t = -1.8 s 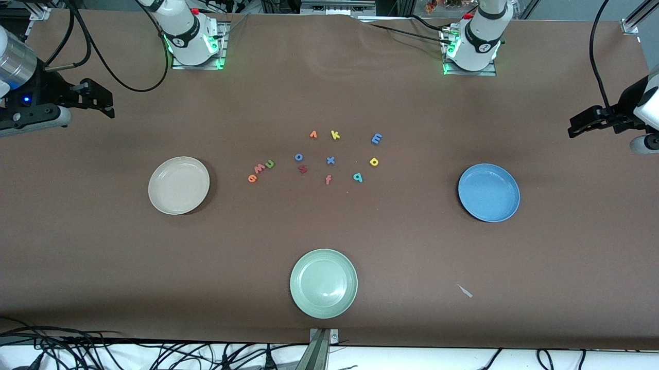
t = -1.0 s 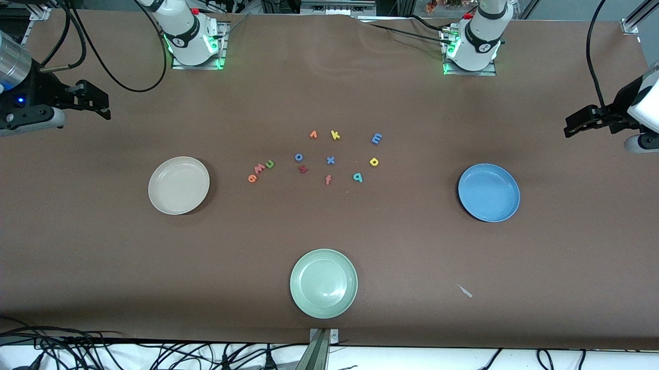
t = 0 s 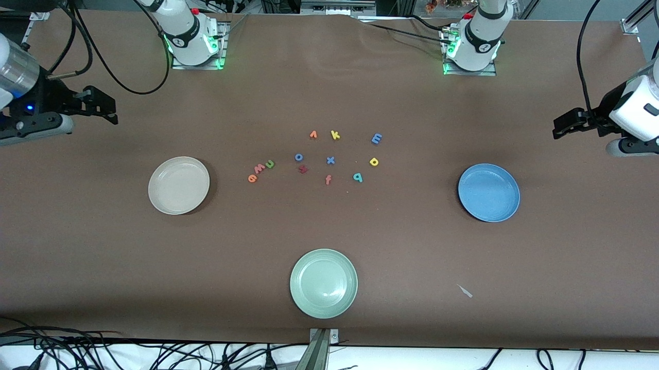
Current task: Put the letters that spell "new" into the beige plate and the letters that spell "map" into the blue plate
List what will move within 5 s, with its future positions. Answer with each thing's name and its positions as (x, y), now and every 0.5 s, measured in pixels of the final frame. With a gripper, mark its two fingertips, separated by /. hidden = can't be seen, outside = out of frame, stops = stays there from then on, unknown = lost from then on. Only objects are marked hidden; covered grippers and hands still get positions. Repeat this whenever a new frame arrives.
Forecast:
robot's left gripper: (556, 133)/(599, 131) (539, 137)/(580, 136) (444, 159)/(479, 160) (385, 145)/(415, 147) (367, 136)/(394, 140) (364, 139)/(388, 142) (365, 137)/(385, 140) (368, 138)/(381, 141) (370, 139)/(377, 140) (389, 151)/(397, 152) (448, 169)/(456, 171)
robot's right gripper: (72, 130)/(114, 121) (120, 151)/(158, 143) (197, 165)/(229, 163) (221, 167)/(248, 167) (229, 174)/(255, 174) (233, 179)/(259, 179) (236, 181)/(261, 181) (242, 181)/(260, 181) (246, 182)/(256, 182) (226, 189)/(234, 189) (183, 190)/(195, 188)

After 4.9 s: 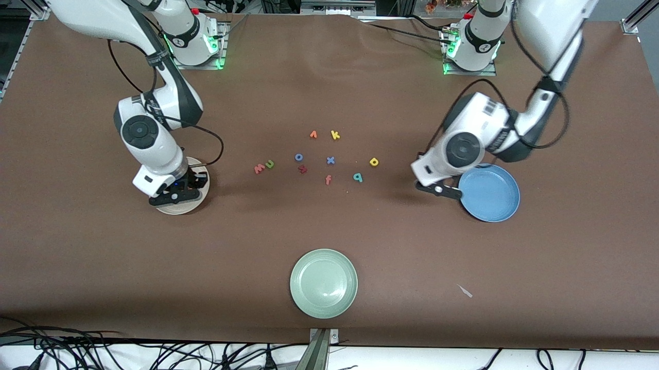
robot's left gripper: (433, 164)/(441, 166) (492, 178)/(500, 181) (479, 189)/(499, 193) (420, 180)/(449, 180) (371, 165)/(398, 163) (365, 164)/(389, 162) (365, 162)/(384, 161) (366, 161)/(380, 160) (368, 161)/(377, 160) (385, 166)/(393, 166) (442, 185)/(452, 186)
robot's right gripper: (187, 193)/(196, 191) (192, 183)/(211, 180) (227, 174)/(247, 175) (250, 167)/(268, 173) (254, 166)/(271, 172) (249, 168)/(266, 174) (252, 170)/(264, 174) (230, 179)/(238, 180) (189, 182)/(198, 182) (190, 176)/(206, 175) (218, 170)/(237, 171)

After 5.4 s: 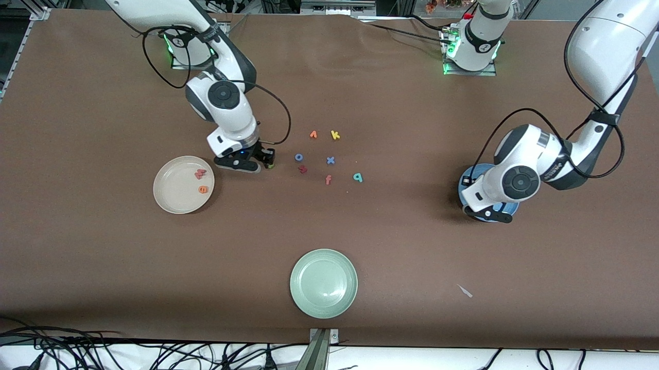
green letter n: (270, 163) hidden hidden hidden hidden hidden (189, 174) stops
robot's left gripper: (476, 185)/(485, 187) (467, 187)/(493, 190) (402, 185)/(430, 180) (355, 177)/(380, 170) (345, 179)/(367, 170) (350, 180)/(365, 174) (356, 180)/(363, 177) (391, 186)/(399, 183) (446, 190)/(455, 188) (486, 189)/(495, 191) (489, 188)/(515, 194)
robot's right gripper: (249, 162)/(268, 166) (260, 161)/(277, 165) (261, 162)/(278, 166) (262, 165)/(275, 167) (250, 173)/(258, 175) (187, 178)/(196, 177) (165, 172)/(179, 171) (142, 166)/(174, 164) (100, 142)/(140, 141) (67, 128)/(107, 127) (56, 120)/(99, 119)

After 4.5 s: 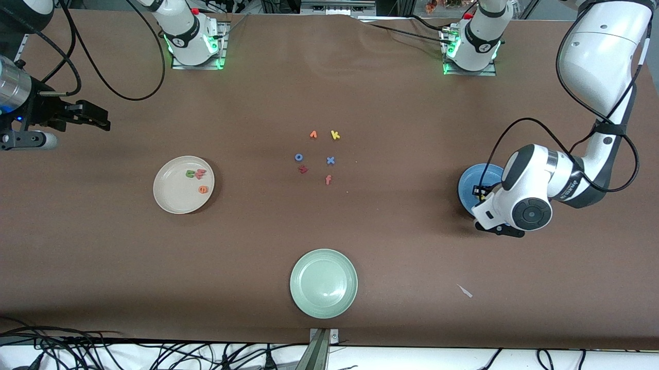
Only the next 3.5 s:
robot's left gripper: (487, 189)/(496, 190) (489, 188)/(515, 194) (510, 189)/(542, 194) (525, 177)/(560, 179) (552, 159)/(590, 156) (569, 137)/(612, 134) stops
robot's right gripper: (67, 128)/(107, 127) (56, 120)/(99, 119) (48, 121)/(92, 120) (44, 126)/(89, 126) (48, 126)/(93, 125) (56, 126)/(101, 124) stops

